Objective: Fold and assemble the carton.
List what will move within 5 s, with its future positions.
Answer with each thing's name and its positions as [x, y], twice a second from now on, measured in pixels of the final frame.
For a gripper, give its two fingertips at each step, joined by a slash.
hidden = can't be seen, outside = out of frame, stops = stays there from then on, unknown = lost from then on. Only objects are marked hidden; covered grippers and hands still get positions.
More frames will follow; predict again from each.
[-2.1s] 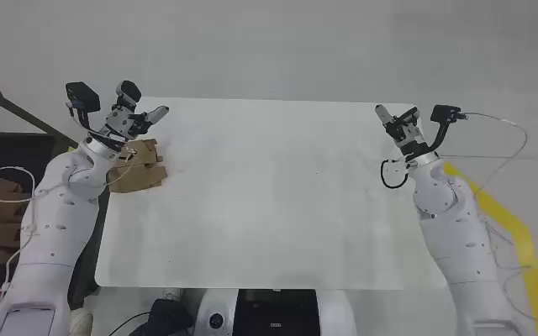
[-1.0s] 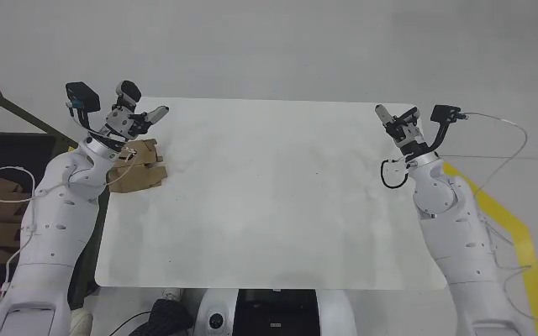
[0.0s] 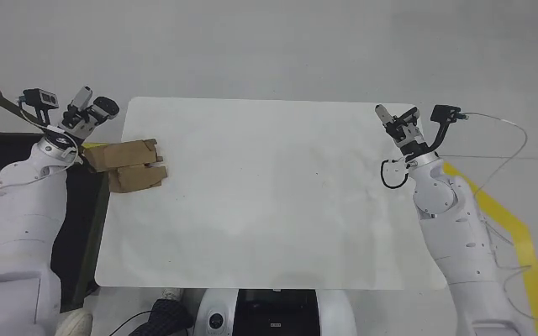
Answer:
brown cardboard carton: [129, 165] [129, 165] [129, 165] [129, 165] [129, 165] [129, 165] [129, 164] [131, 160] [134, 155] [139, 150] [155, 147]
robot's left gripper: [113, 101]/[86, 88] [111, 101]/[83, 88] [66, 109]/[28, 87] [45, 133]/[9, 111] [44, 157]/[24, 132] [64, 164]/[66, 140] [80, 166]/[87, 143] [96, 154]/[97, 148] [92, 141]/[91, 141] [97, 122]/[96, 122] [117, 110]/[117, 110]

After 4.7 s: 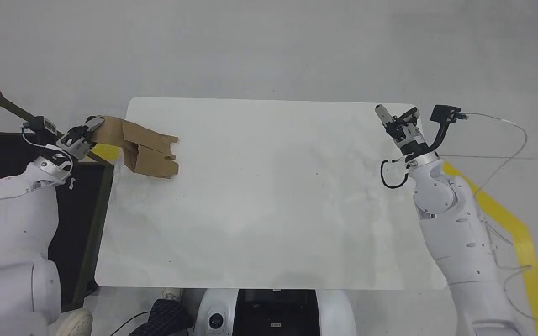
brown cardboard carton: [141, 148] [164, 146] [193, 148] [228, 159] [254, 172] [255, 166] [255, 166] [256, 166] [262, 166] [267, 165] [267, 163]
robot's left gripper: [103, 117]/[102, 117] [127, 107]/[127, 107] [172, 108]/[172, 108] [215, 118]/[215, 118] [244, 128]/[243, 128] [244, 125]/[244, 125] [244, 125]/[244, 125] [244, 125]/[244, 125] [253, 122]/[253, 122] [259, 120]/[259, 119] [260, 117]/[260, 116]
robot's right gripper: [376, 107]/[404, 108] [376, 107]/[404, 108] [376, 107]/[404, 108] [376, 107]/[404, 108] [376, 107]/[404, 108] [376, 107]/[404, 108] [376, 107]/[404, 108] [372, 111]/[399, 111] [332, 143]/[351, 134] [312, 163]/[319, 147] [296, 184]/[297, 160]

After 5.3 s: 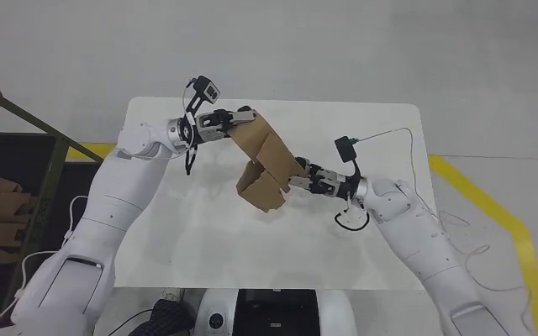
brown cardboard carton: [266, 162] [263, 162] [268, 153] [273, 144] [277, 139] [279, 136] [275, 136] [271, 144] [273, 178] [280, 192] [286, 190]
robot's left gripper: [257, 115]/[257, 115] [252, 112]/[252, 112] [235, 113]/[218, 93] [239, 136]/[223, 116] [255, 153]/[249, 140] [263, 150]/[263, 142] [266, 141]/[266, 141] [257, 146]/[257, 146] [261, 179]/[261, 179] [269, 192]/[269, 192] [272, 193]/[272, 193]
robot's right gripper: [290, 182]/[291, 165] [291, 172]/[291, 172] [299, 167]/[299, 167] [305, 154]/[305, 154] [305, 154]/[305, 154] [306, 151]/[306, 151] [307, 155]/[308, 154] [329, 173]/[321, 164] [318, 179]/[309, 172] [306, 187]/[299, 178] [295, 186]/[294, 185]

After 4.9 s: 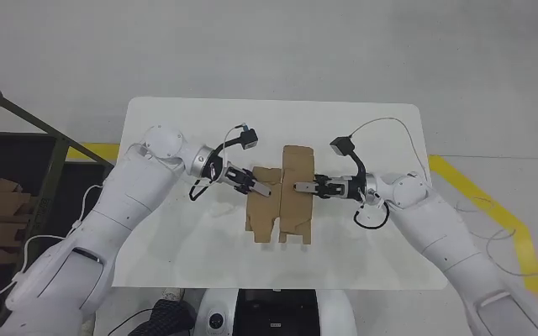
brown cardboard carton: [282, 195] [298, 173] [311, 152] [308, 139] [306, 140] [306, 140] [303, 141] [288, 143] [276, 167] [279, 177] [280, 178]
robot's left gripper: [271, 194]/[271, 194] [272, 172]/[272, 170] [251, 132]/[233, 122] [268, 142]/[271, 144] [274, 144]/[277, 146] [281, 140]/[283, 139] [279, 135]/[279, 134] [259, 134]/[259, 134] [252, 156]/[252, 156] [260, 164]/[260, 164] [261, 163]/[261, 163]
robot's right gripper: [295, 187]/[293, 183] [298, 178]/[298, 178] [322, 148]/[322, 148] [317, 139]/[317, 139] [316, 138]/[316, 138] [315, 140]/[315, 140] [316, 141]/[314, 142] [347, 149]/[335, 147] [335, 163]/[326, 159] [316, 181]/[309, 174] [306, 185]/[303, 179]

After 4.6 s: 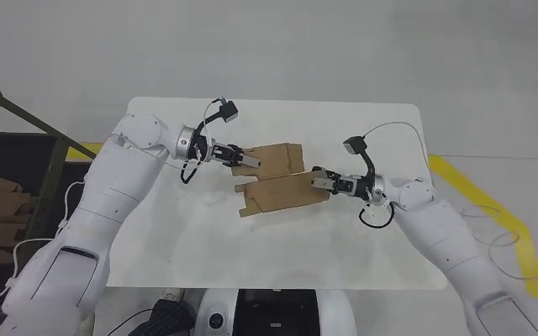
brown cardboard carton: [280, 178] [280, 178] [281, 177] [283, 174] [287, 170] [292, 165] [294, 164] [291, 166] [288, 168] stops
robot's left gripper: [261, 164]/[261, 164] [262, 164]/[262, 164] [263, 164]/[263, 164] [264, 164]/[264, 164] [257, 153]/[259, 150] [257, 158]/[256, 151] [259, 162]/[259, 159] [261, 159]/[262, 159] [261, 153]/[265, 153] [262, 151]/[268, 151] [264, 146]/[272, 146]
robot's right gripper: [315, 183]/[308, 175] [305, 185]/[302, 180] [303, 189]/[301, 185] [301, 189]/[301, 189] [306, 183]/[306, 183] [310, 178]/[310, 178] [311, 177]/[311, 177] [309, 179]/[308, 179] [305, 180]/[305, 180] stops

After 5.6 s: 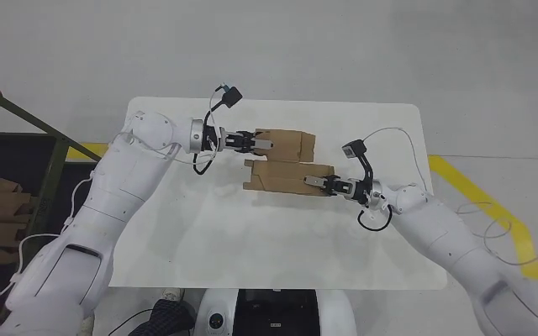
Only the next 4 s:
brown cardboard carton: [288, 163] [289, 161] [282, 160] [278, 166] [279, 175] [283, 176] [287, 178] [289, 178] [292, 177]
robot's left gripper: [270, 145]/[274, 145] [272, 146]/[273, 146] [271, 148]/[271, 148] [272, 158]/[272, 158] [275, 165]/[275, 165] [277, 167]/[277, 167] [278, 169]/[278, 169] [278, 169]/[278, 169] [273, 165]/[275, 164]
robot's right gripper: [304, 179]/[304, 179] [304, 179]/[304, 179] [333, 169]/[322, 166] [325, 178]/[310, 167] [318, 176]/[305, 169] [311, 175]/[298, 171] [300, 171]/[293, 170] [295, 172]/[293, 171] [295, 171]/[295, 171]

